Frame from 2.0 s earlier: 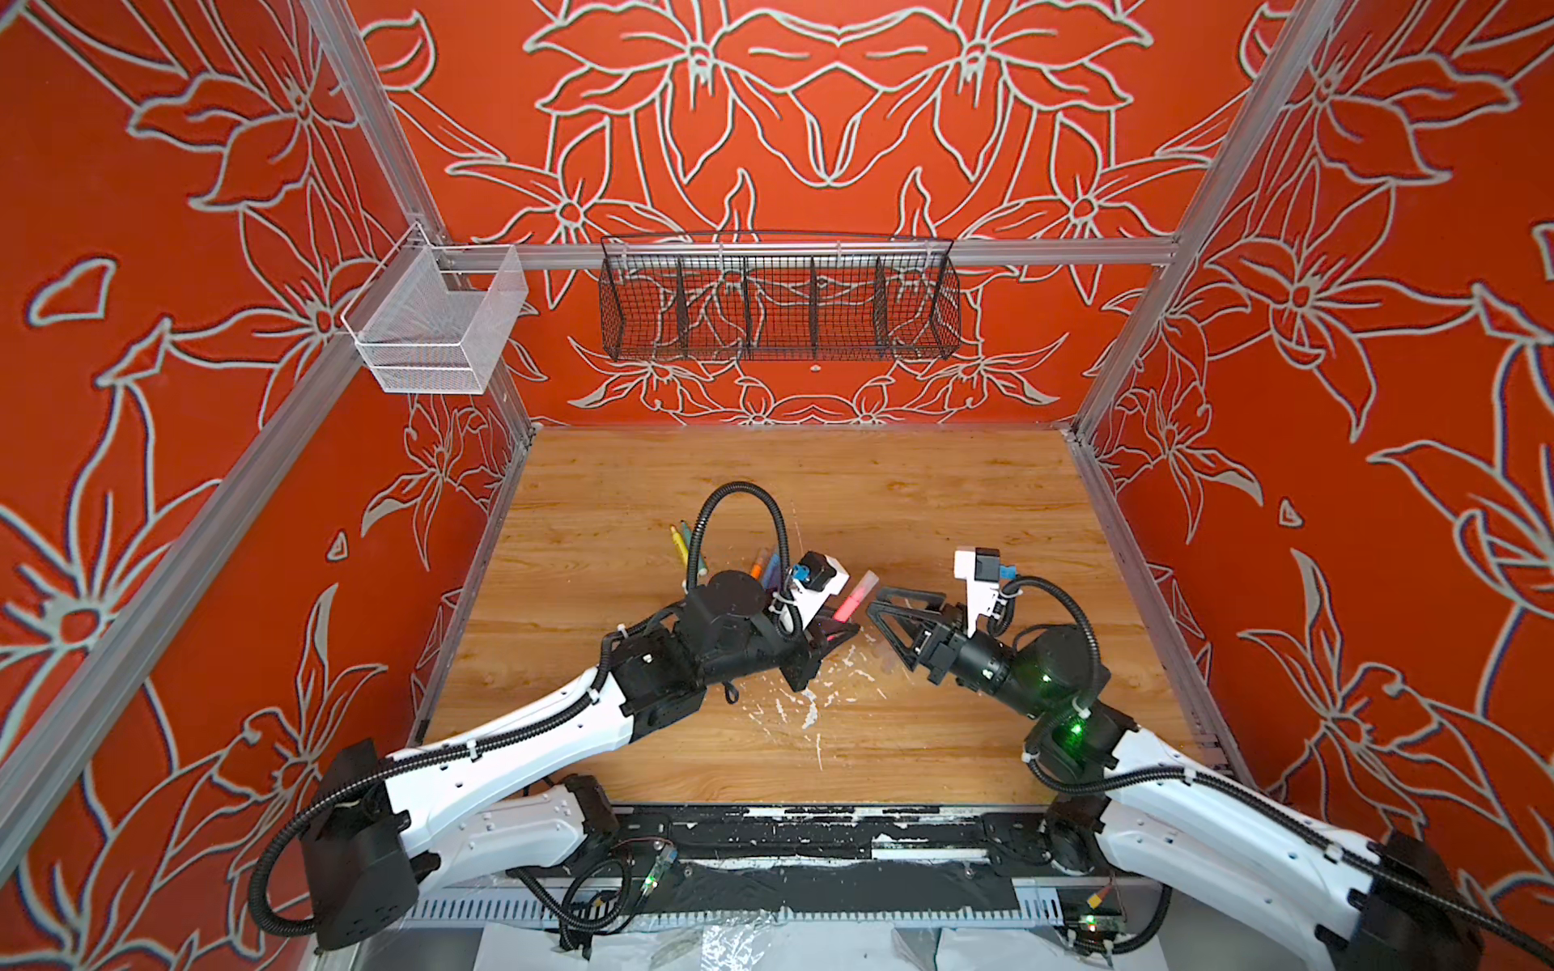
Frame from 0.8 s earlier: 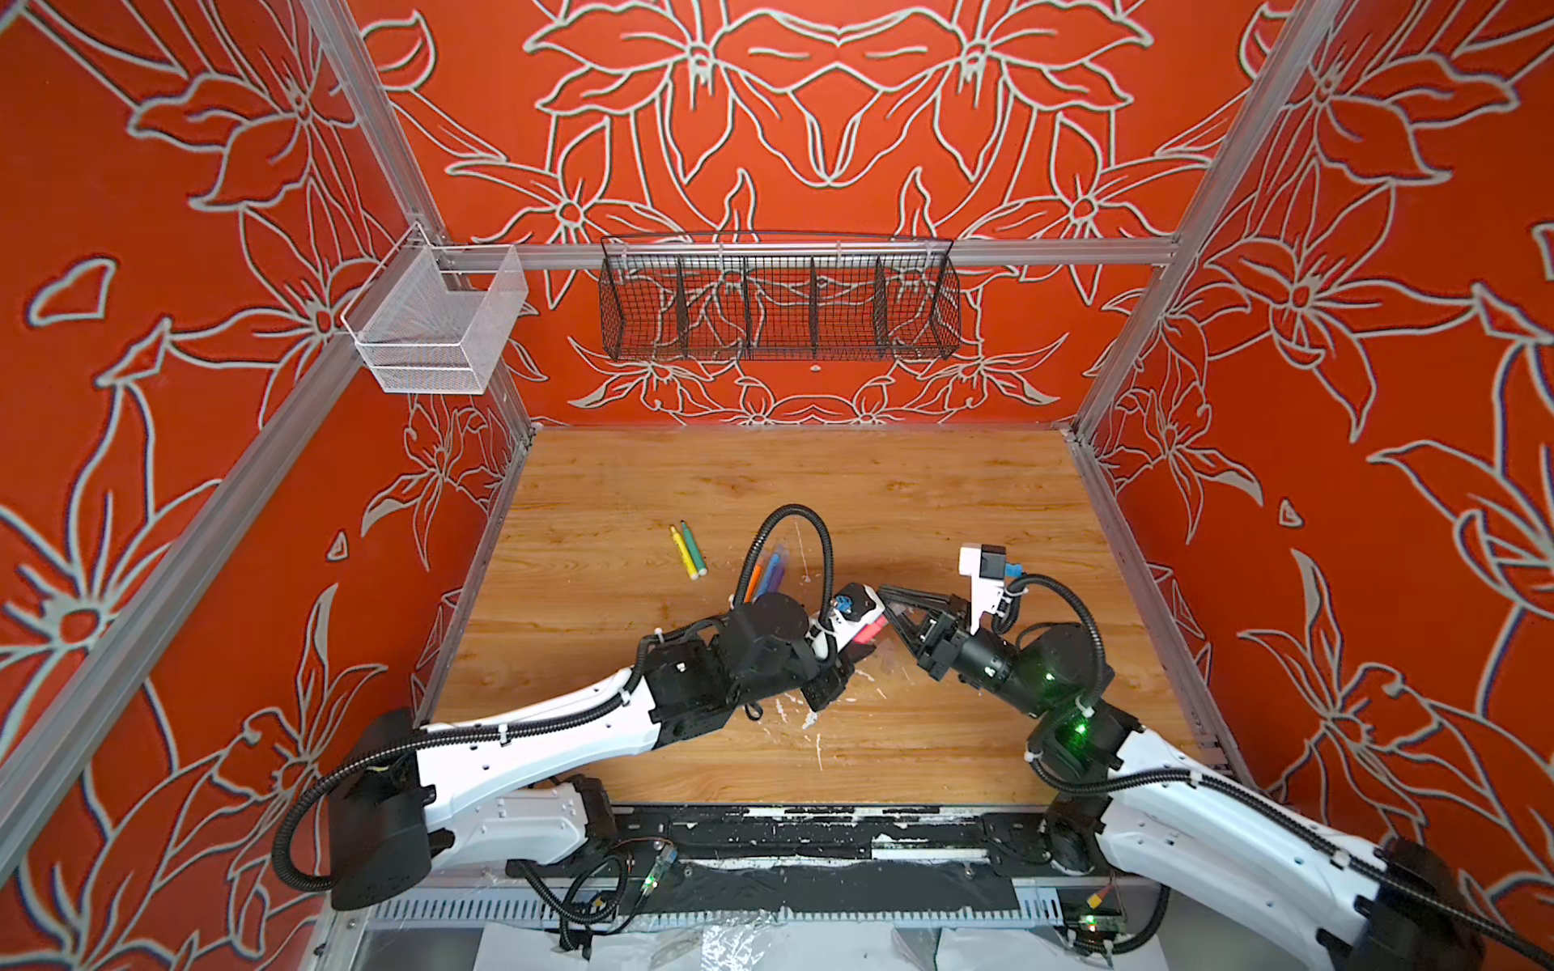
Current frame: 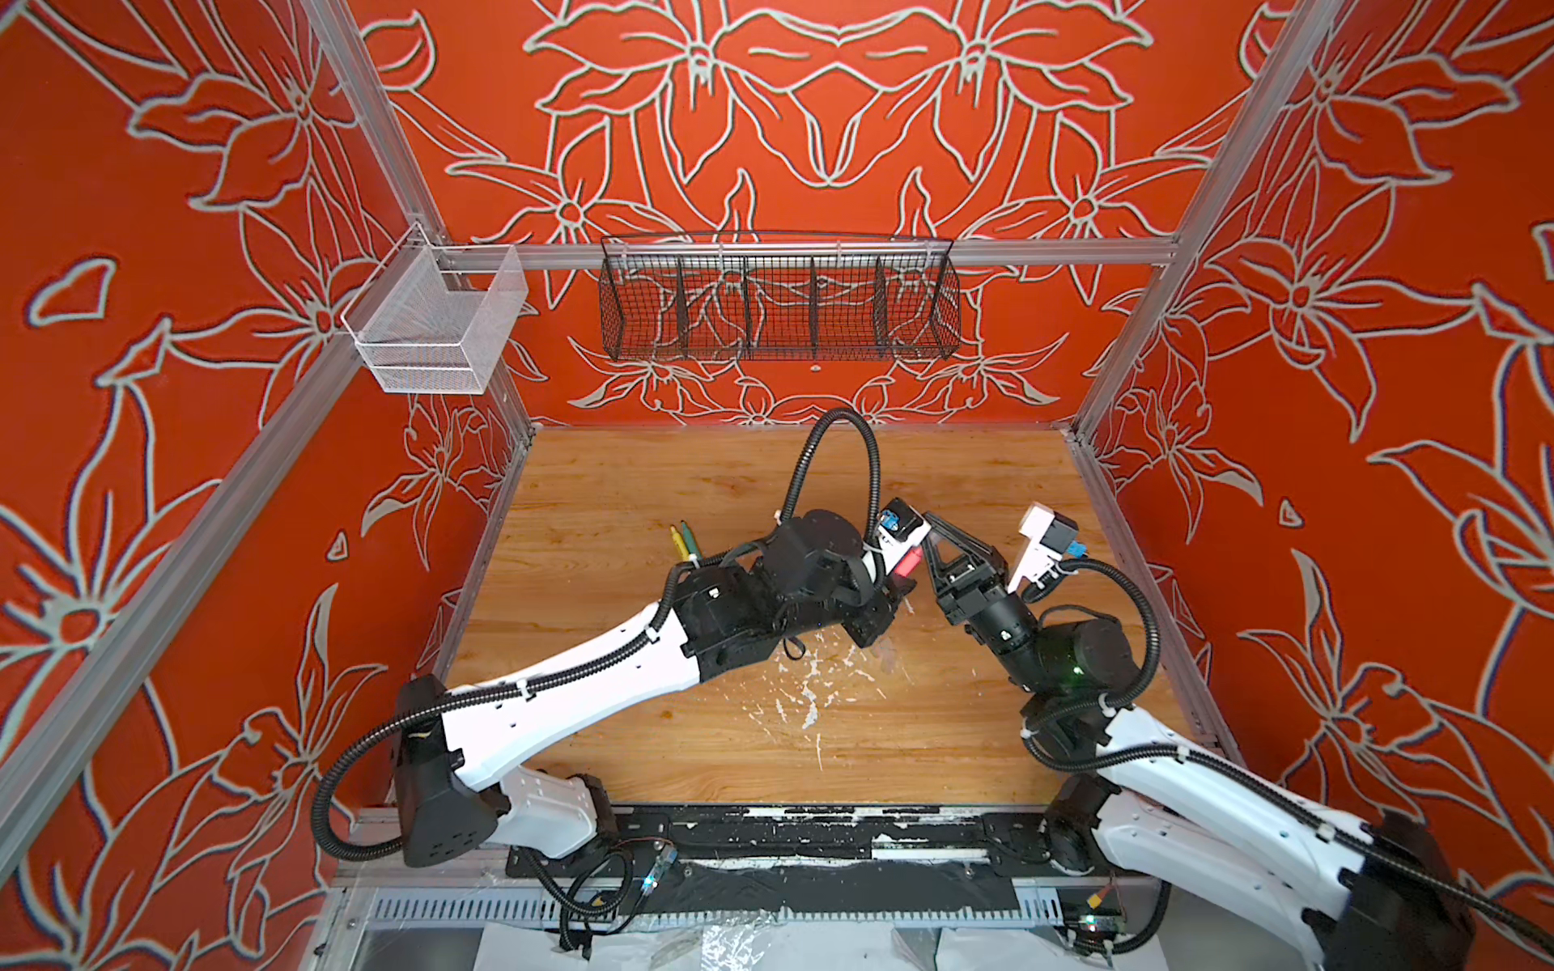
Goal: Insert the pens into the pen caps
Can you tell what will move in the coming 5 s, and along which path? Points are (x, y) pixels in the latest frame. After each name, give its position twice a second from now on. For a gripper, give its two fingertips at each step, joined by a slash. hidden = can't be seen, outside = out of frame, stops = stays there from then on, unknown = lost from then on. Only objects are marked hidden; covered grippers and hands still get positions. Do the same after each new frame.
pink pen: (906, 563) (879, 568) hidden hidden (745, 585) stops
robot's left gripper: (907, 574)/(913, 581) (880, 581)/(886, 586) (787, 570)/(795, 573) (751, 557)/(757, 558) (737, 575)/(743, 575) (728, 582)/(734, 583) (731, 584)/(738, 585) (739, 586)/(744, 586) (733, 582)/(747, 583) (669, 556)/(711, 546) (676, 560)/(698, 553)
robot's right gripper: (909, 526)/(911, 524) (882, 533)/(884, 531) (903, 585)/(929, 586) (900, 572)/(933, 574) (903, 573)/(936, 576) (910, 572)/(939, 578) (906, 580)/(931, 587) (903, 585)/(926, 592) (900, 588)/(921, 595) (895, 596)/(912, 602) (891, 593)/(907, 599)

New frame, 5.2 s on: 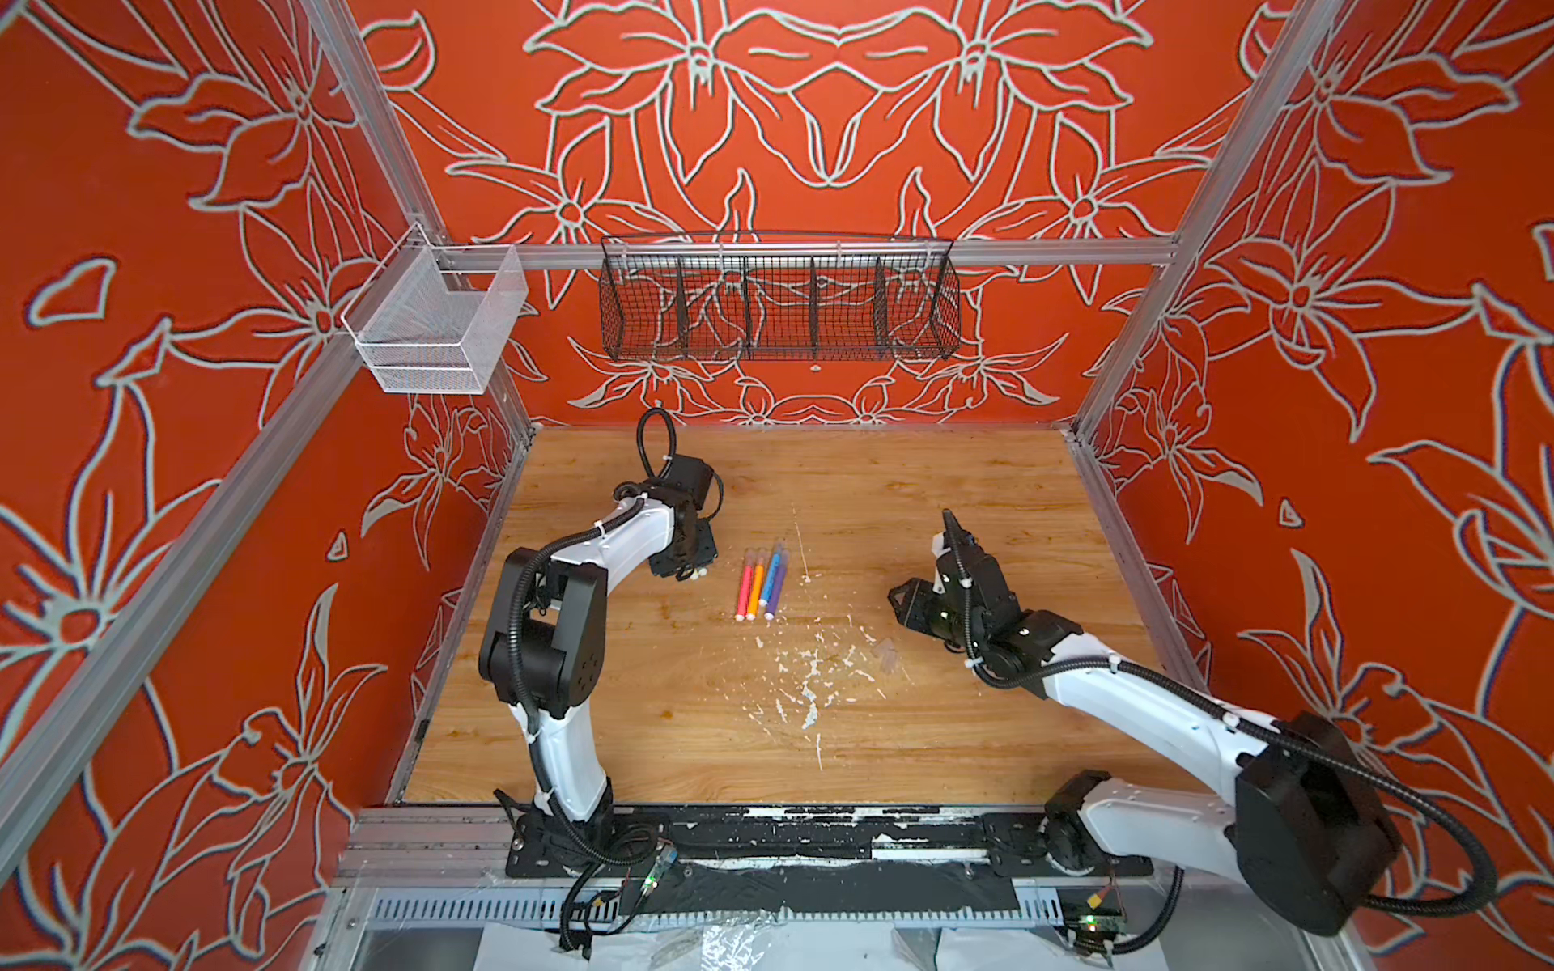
yellow pen: (682, 551) (682, 551) (682, 551) (682, 555) (677, 566) hidden (852, 561) (860, 578) hidden hidden hidden
robot's left gripper: (676, 564)/(697, 558) (679, 568)/(694, 564) (675, 568)/(691, 564) (679, 562)/(688, 560) (672, 576)/(677, 575) (744, 542)/(750, 542) (834, 586)/(839, 590) (845, 596)/(850, 600) (873, 612)/(877, 617) stops
robot's right gripper: (890, 592)/(906, 598) (888, 594)/(903, 600) (888, 595)/(903, 601) (885, 600)/(899, 605) (883, 598)/(897, 603) (891, 589)/(906, 594) (915, 575)/(928, 575) (885, 583)/(895, 580) (878, 582)/(882, 580) (873, 581)/(875, 580) (865, 585)/(866, 584)

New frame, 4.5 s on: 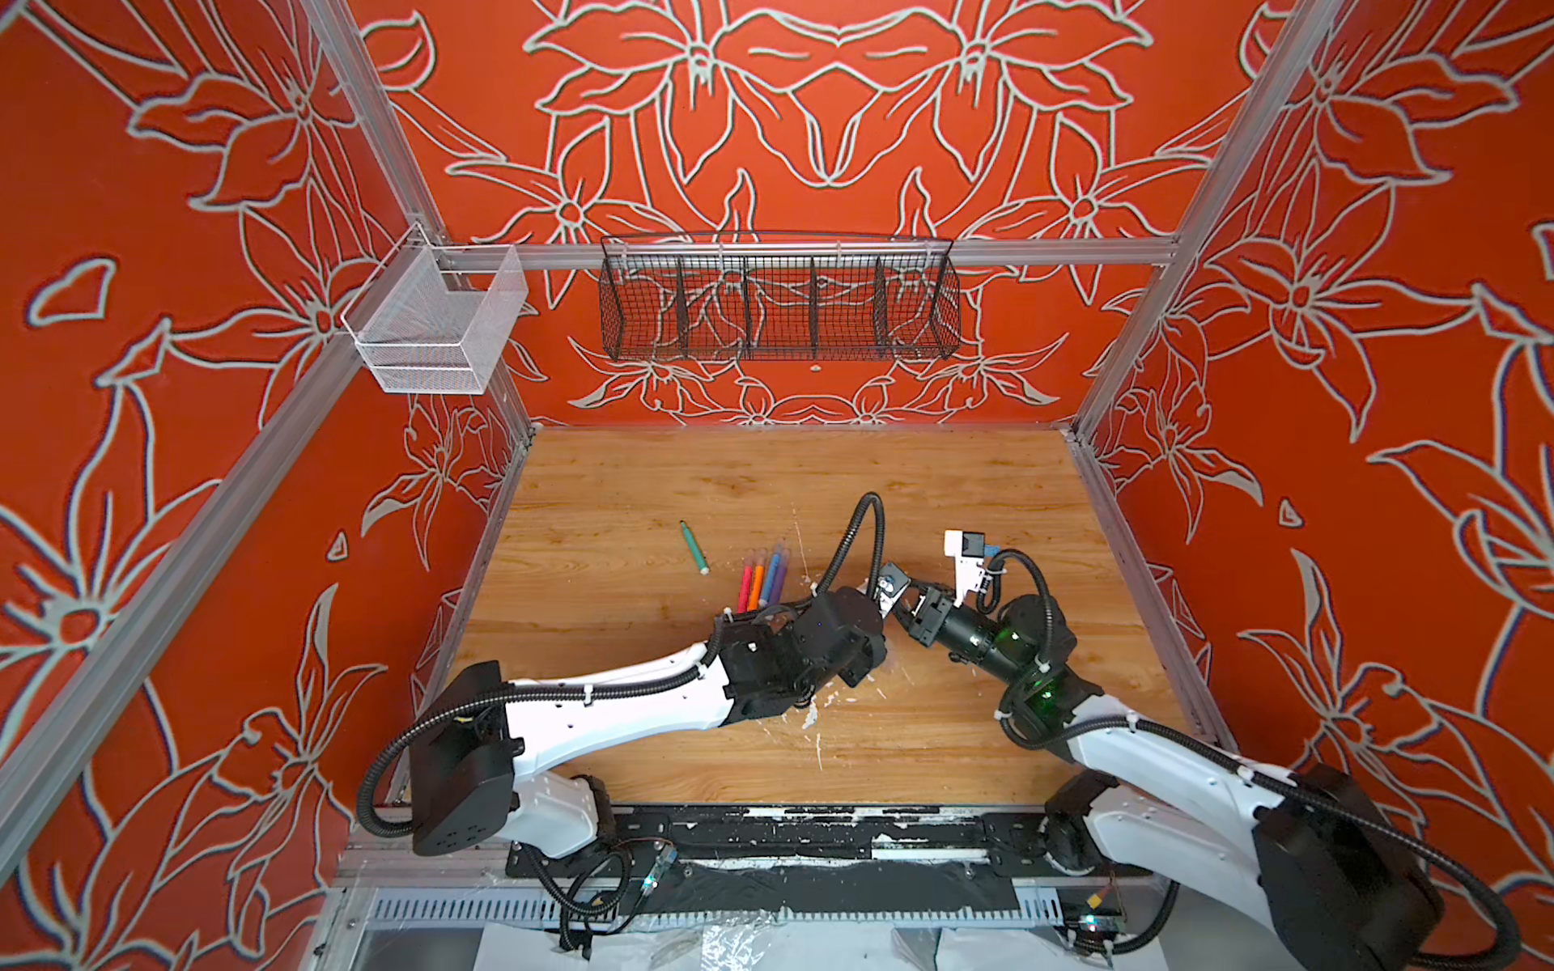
yellow pen: hidden hidden hidden (741, 551) (747, 551) (752, 553) (755, 553) (757, 553) (758, 556) (785, 569) (841, 591)
clear pen cap: (886, 653) (886, 653) (886, 653) (886, 653) hidden hidden hidden hidden hidden hidden (891, 575)
robot's left gripper: (866, 608)/(876, 618) (867, 607)/(873, 612) (804, 572)/(811, 576) (744, 561)/(751, 562) (745, 559)/(752, 561) (752, 564)/(760, 566) (755, 565)/(763, 567) (757, 565)/(764, 568) (758, 566)/(765, 568) (785, 579)/(792, 582) (843, 608)/(848, 613)
robot's right gripper: (871, 582)/(873, 581) (865, 585)/(866, 584) (888, 569)/(901, 574) (890, 591)/(904, 596) (878, 631)/(898, 633) (871, 658)/(892, 657) (875, 660)/(890, 659) (878, 658)/(893, 657) (881, 657)/(888, 656) (908, 599)/(915, 600) (890, 558)/(893, 561)

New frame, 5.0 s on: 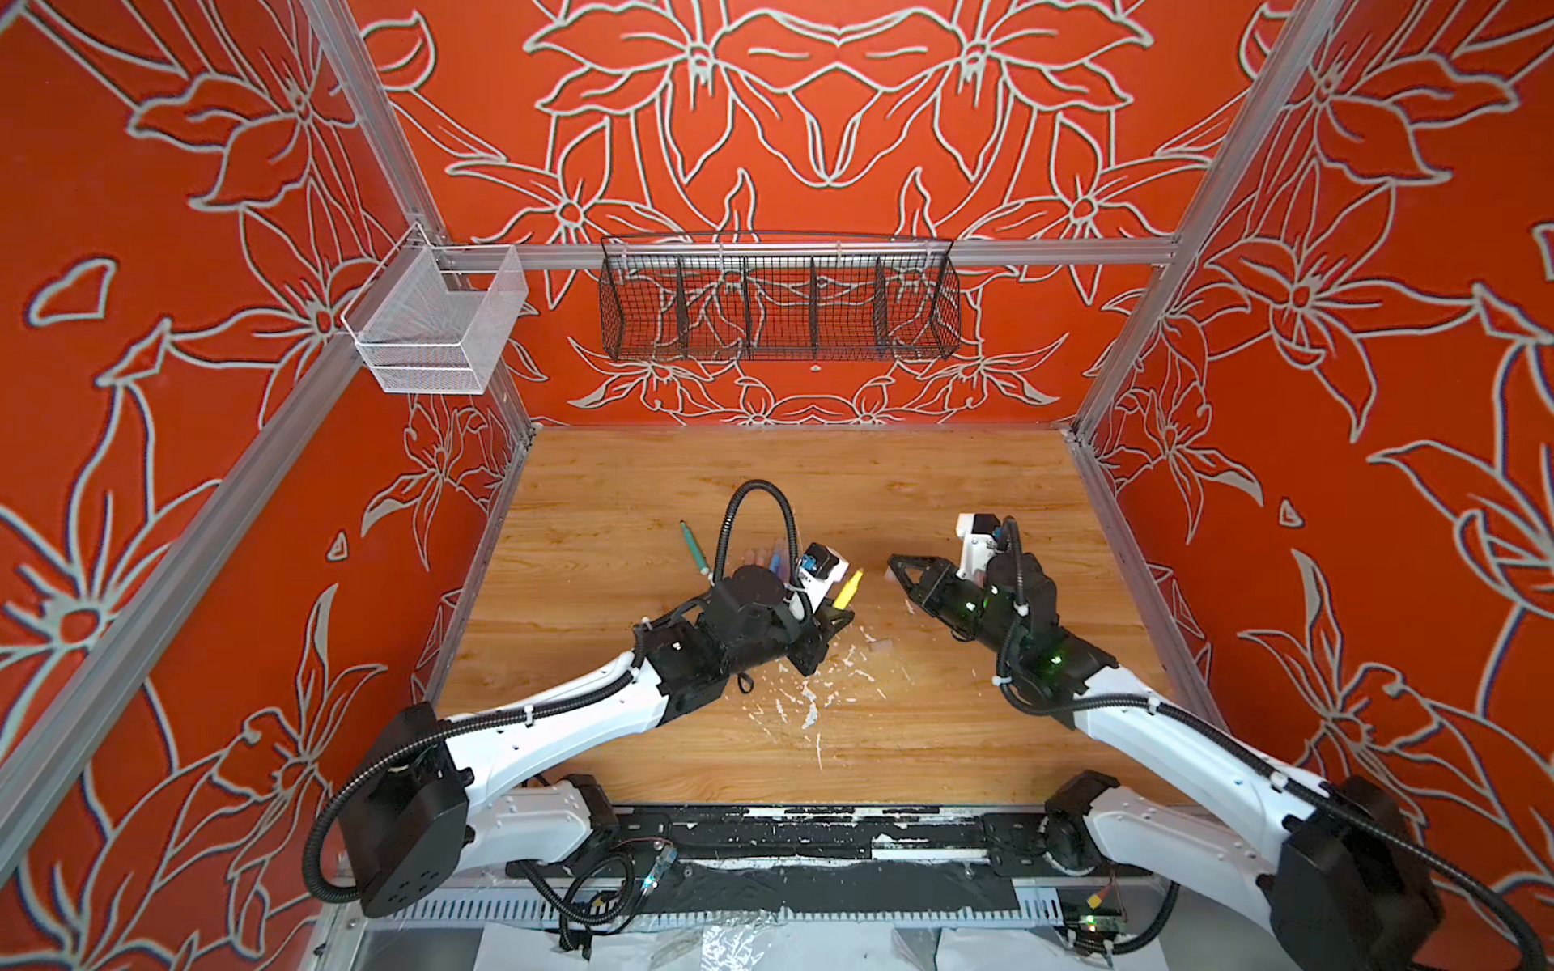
clear pen cap: (891, 575) (907, 548) (888, 550) (873, 553) stops
robot's right gripper: (892, 558)/(895, 560) (912, 533)/(914, 534) (884, 535)/(886, 535) (872, 542)/(873, 541) stops

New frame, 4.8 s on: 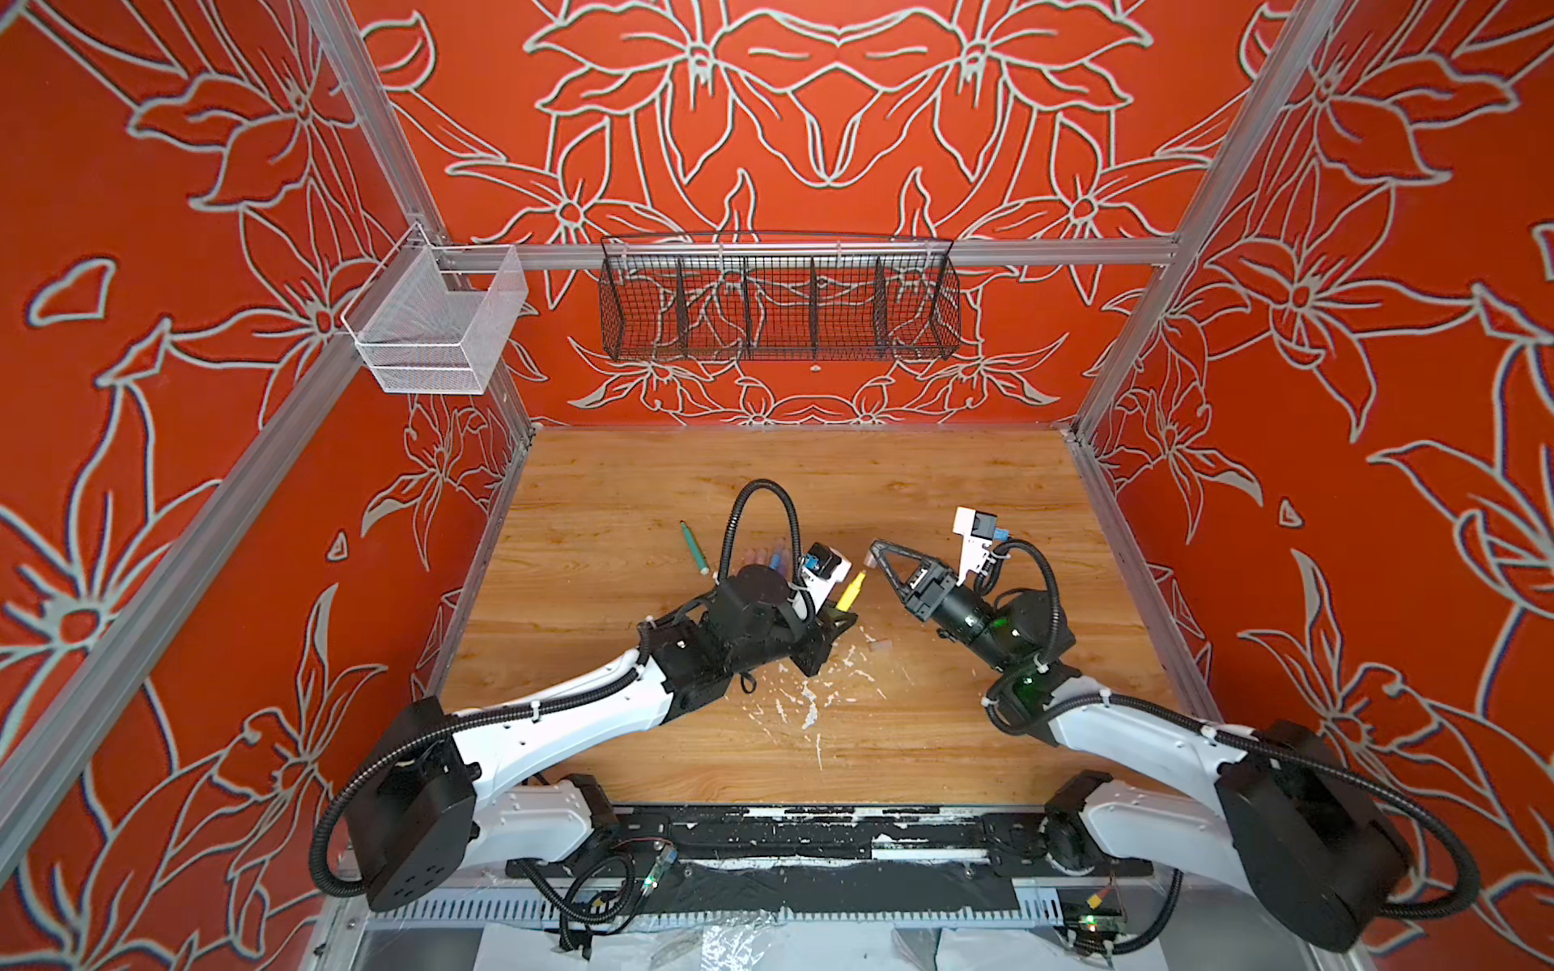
yellow pen: (847, 595) (847, 595) (847, 595) (847, 595) (847, 595) (845, 593) (844, 598) (848, 603) (862, 607) (869, 616) (873, 620)
clear pen cap: (869, 558) (868, 558) (872, 556) (862, 563) (864, 558) (858, 565) (856, 576) (862, 582) (879, 580) (886, 592) (890, 598)
robot's left gripper: (848, 613)/(854, 619) (847, 613)/(852, 618) (848, 613)/(853, 619) (848, 614)/(853, 619) (848, 614)/(853, 619) (844, 610)/(850, 615) (841, 613)/(847, 617) (846, 614)/(851, 619) (863, 625)/(867, 631) (875, 641)/(879, 648) (870, 638)/(875, 644)
robot's right gripper: (873, 546)/(873, 546) (861, 552)/(862, 552) (874, 543)/(875, 543) (863, 550)/(864, 549) (868, 547)/(869, 546) (860, 551)/(861, 551) (854, 565)/(854, 564) (850, 590)/(857, 585) (890, 581)/(899, 575) (891, 580)/(893, 579) (879, 582)/(881, 581)

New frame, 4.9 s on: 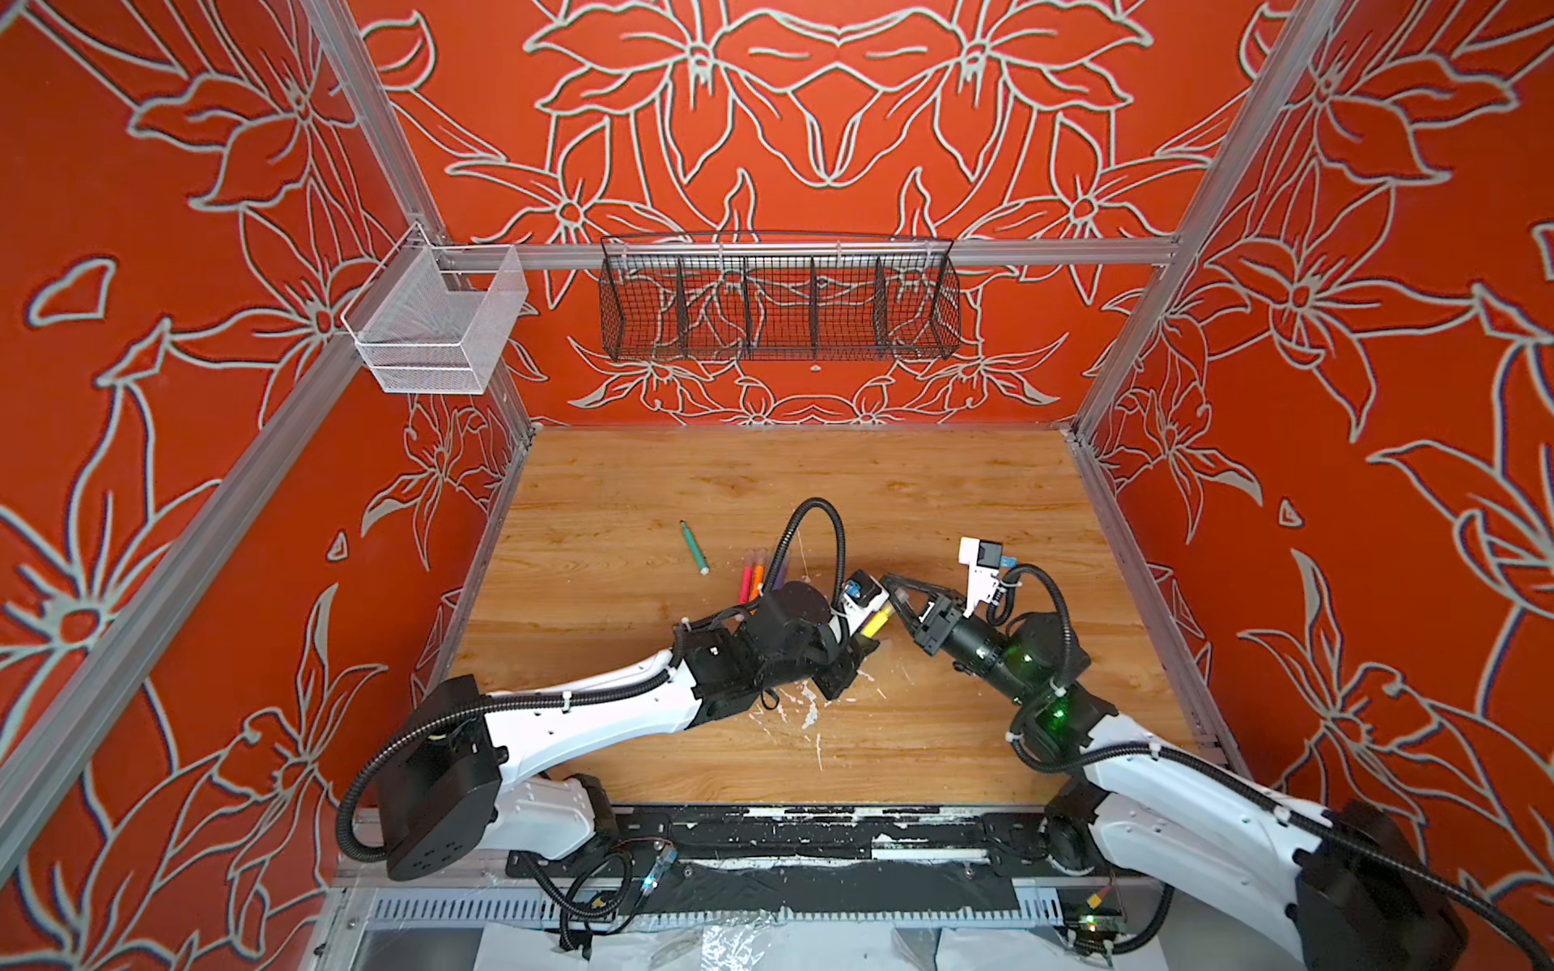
yellow pen: (874, 624) (868, 606) (861, 588) (851, 581) (776, 542) (743, 532) (737, 549) (734, 574) (736, 582) (730, 581) (706, 591)
clear pen cap: (891, 602) (884, 583) (876, 565) (867, 557) (781, 516) hidden hidden hidden hidden hidden hidden
robot's left gripper: (870, 638)/(875, 645) (854, 627)/(859, 633) (849, 589)/(855, 595) (849, 592)/(855, 597) (796, 547)/(803, 549) (728, 562)/(735, 561) (734, 571)/(740, 571) (730, 586)/(737, 586) (730, 588)/(746, 587) (733, 587)/(755, 586) (740, 575)/(760, 574)
robot's right gripper: (880, 582)/(882, 581) (865, 577)/(868, 577) (860, 548)/(863, 549) (853, 540)/(856, 541) (847, 591)/(868, 591) (889, 594)/(927, 598) (883, 592)/(921, 598) (881, 600)/(916, 607) (879, 606)/(911, 615) (878, 610)/(906, 619) (876, 614)/(901, 623)

